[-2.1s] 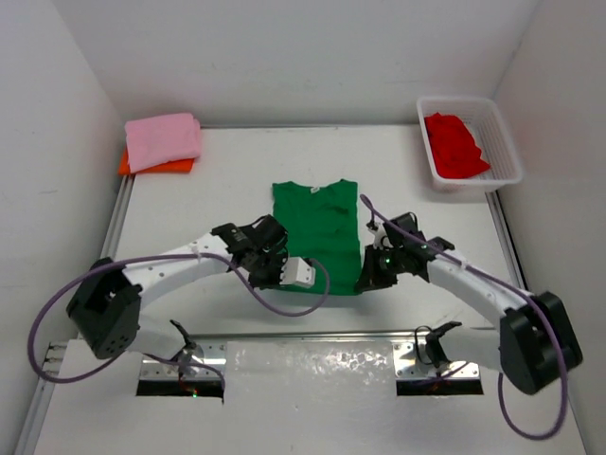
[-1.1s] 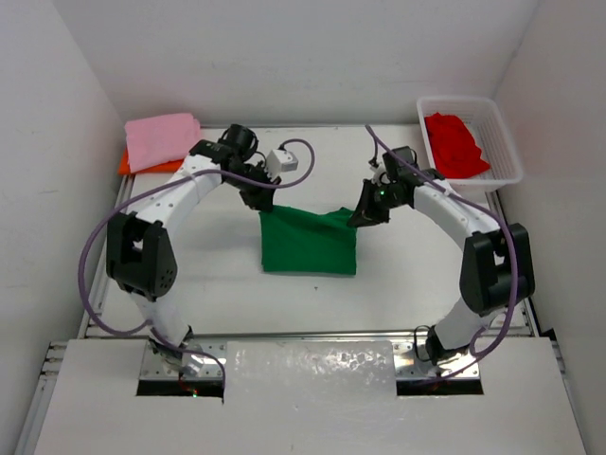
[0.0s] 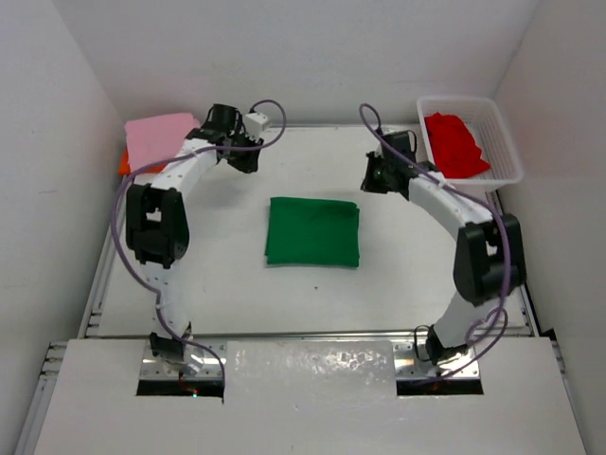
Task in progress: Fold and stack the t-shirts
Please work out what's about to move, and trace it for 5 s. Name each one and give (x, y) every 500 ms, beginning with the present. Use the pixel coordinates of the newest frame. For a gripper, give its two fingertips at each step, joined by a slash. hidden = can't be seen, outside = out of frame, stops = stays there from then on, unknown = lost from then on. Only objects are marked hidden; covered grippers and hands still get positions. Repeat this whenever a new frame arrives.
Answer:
green t-shirt: (312, 232) (313, 229) (321, 217) (338, 206) (342, 205) (342, 206) (341, 206) (340, 206) (340, 206) (339, 207) (315, 200)
robot's left gripper: (255, 168)/(258, 170) (278, 208)/(280, 209) (279, 196)/(281, 198) (274, 178)/(278, 180) (304, 190)/(307, 192) (317, 223)/(320, 226) (312, 207)/(318, 213) (281, 182)/(294, 184) (296, 208)/(310, 204) (315, 214)/(315, 214) (284, 205)/(285, 205)
robot's right gripper: (363, 187)/(363, 187) (339, 216)/(339, 216) (350, 192)/(350, 192) (377, 182)/(377, 182) (372, 164)/(372, 164) (369, 172)/(369, 172) (376, 159)/(378, 160) (380, 176)/(392, 179) (365, 208)/(382, 213) (356, 204)/(370, 210) (362, 213)/(378, 220)

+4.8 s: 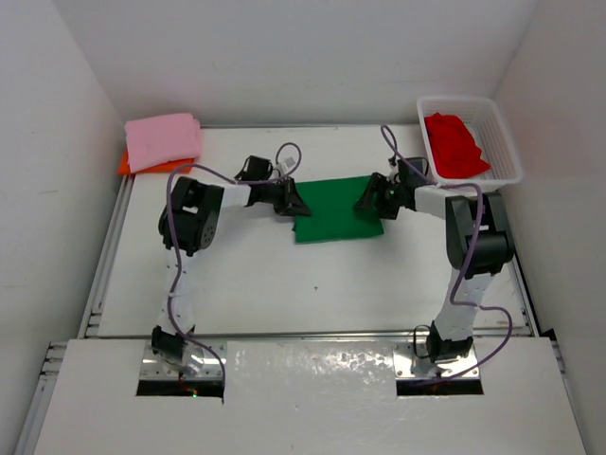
green t-shirt: (337, 209) (269, 180) (238, 162) (220, 135) (192, 130) (174, 139) (165, 155) stops
robot's left gripper: (307, 214)/(307, 214) (244, 172)/(244, 172) (216, 150)/(217, 150) (204, 121)/(205, 121) (179, 110)/(180, 110) (156, 124)/(156, 124) (132, 150)/(136, 150) (116, 148)/(126, 147) (132, 127)/(132, 127) (140, 151)/(142, 151) (129, 122)/(150, 123)
robot's right gripper: (356, 207)/(371, 214) (367, 212)/(384, 217) (369, 213)/(387, 219) (375, 214)/(394, 220) (378, 216)/(397, 222) (377, 216)/(397, 222) (365, 214)/(384, 218) (361, 213)/(381, 216) (361, 215)/(381, 218) (360, 202)/(380, 205) (362, 190)/(384, 194)

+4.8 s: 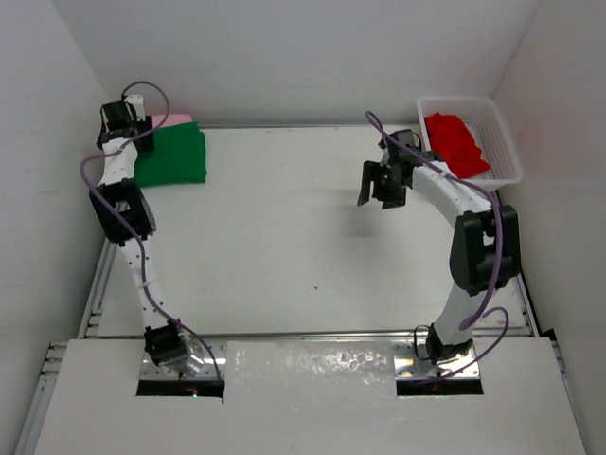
red t-shirt: (454, 148) (454, 148) (454, 148) (454, 148) (454, 147) (460, 126) (442, 91) (320, 226) (314, 254) stops
robot's left gripper: (135, 142)/(149, 143) (133, 93)/(156, 96) (182, 169)/(199, 172) (175, 170)/(193, 173) (156, 118)/(178, 125) (224, 136)/(242, 146) (232, 140)/(249, 149) (198, 141)/(217, 148) (218, 193)/(231, 201) (220, 205)/(236, 213) (243, 199)/(262, 209)
robot's right gripper: (360, 203)/(381, 206) (394, 130)/(420, 137) (449, 125)/(469, 135) (445, 143)/(454, 149) (459, 142)/(459, 142) (490, 76)/(490, 76) (473, 3)/(473, 3) (334, 152)/(337, 152) (366, 211)/(369, 212) (284, 272)/(293, 256) (274, 277)/(275, 275)

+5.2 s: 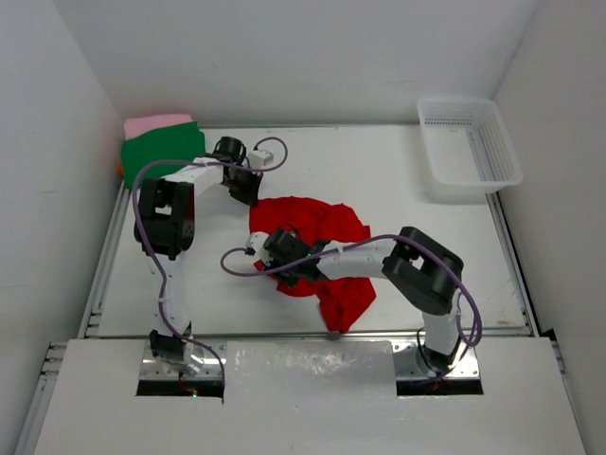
red t-shirt: (316, 254) (306, 232) (267, 162) (244, 157) (290, 196) (305, 218) (305, 218) (306, 218) (308, 214) (311, 207) (314, 199)
robot's left gripper: (257, 206)/(257, 206) (220, 168)/(220, 168) (169, 47)/(169, 47) (139, 17)/(139, 17) (314, 217)/(318, 247) (227, 197)/(227, 197) (208, 235)/(221, 254) (210, 219)/(222, 241) (221, 201)/(221, 201) (195, 43)/(195, 43) (207, 165)/(208, 167)
robot's right gripper: (284, 275)/(284, 275) (334, 213)/(334, 213) (375, 159)/(375, 159) (384, 156)/(384, 156) (364, 116)/(379, 117) (382, 180)/(388, 180) (357, 269)/(378, 267) (351, 279)/(365, 281) (360, 224)/(360, 224) (444, 35)/(444, 35) (411, 151)/(411, 151)

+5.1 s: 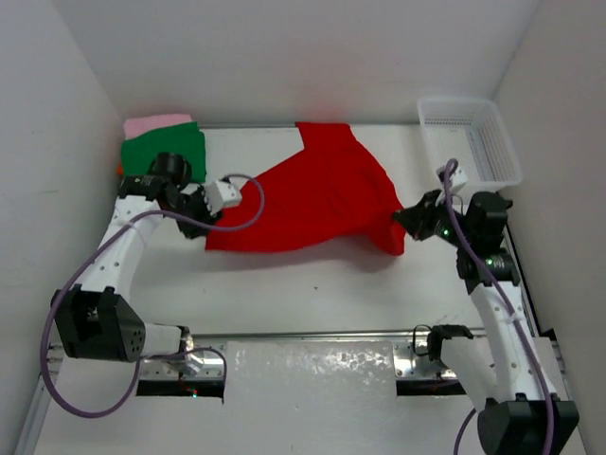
red t-shirt: (314, 197) (312, 213) (312, 213) (312, 211) (331, 194) (323, 223) (312, 250) (302, 225) (293, 199) stops
robot's left gripper: (204, 225)/(207, 233) (217, 267)/(219, 292) (227, 279)/(231, 303) (231, 287)/(231, 287) (224, 172)/(224, 172) (166, 153)/(166, 153) (207, 139)/(207, 139) (221, 154)/(221, 154) (204, 118)/(217, 123) (199, 110)/(226, 121) (173, 201)/(177, 219)
robot's right gripper: (393, 211)/(393, 211) (388, 235)/(388, 235) (388, 238)/(388, 238) (392, 236)/(392, 236) (443, 173)/(443, 173) (506, 165)/(506, 165) (403, 115)/(403, 115) (365, 117)/(365, 117) (372, 104)/(379, 104) (374, 106)/(401, 109) (339, 229)/(355, 226)

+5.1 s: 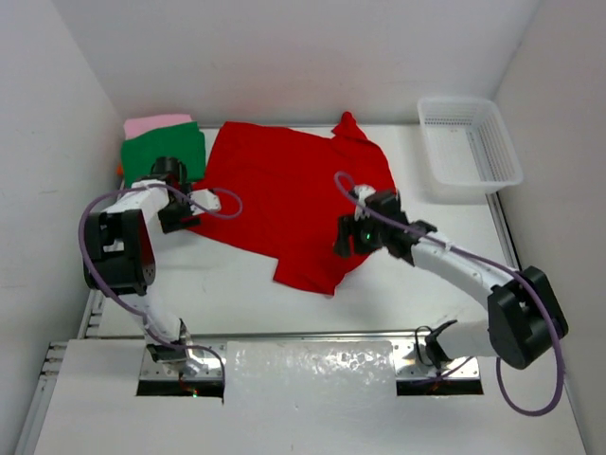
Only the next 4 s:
red t-shirt: (292, 198) (291, 198) (296, 199) (300, 201) (302, 202) stops
robot's left gripper: (168, 208)/(173, 228) (172, 195)/(176, 221) (183, 210)/(183, 210) (188, 261)/(188, 261) (199, 243)/(199, 243) (199, 227)/(199, 227) (202, 214)/(202, 214) (202, 209)/(205, 210) (174, 185)/(180, 187)
robot's right gripper: (335, 249)/(352, 245) (314, 288)/(332, 282) (334, 283)/(334, 283) (369, 284)/(369, 284) (388, 250)/(388, 250) (375, 214)/(375, 214) (381, 211)/(381, 211) (378, 204)/(382, 204) (393, 201)/(402, 201)

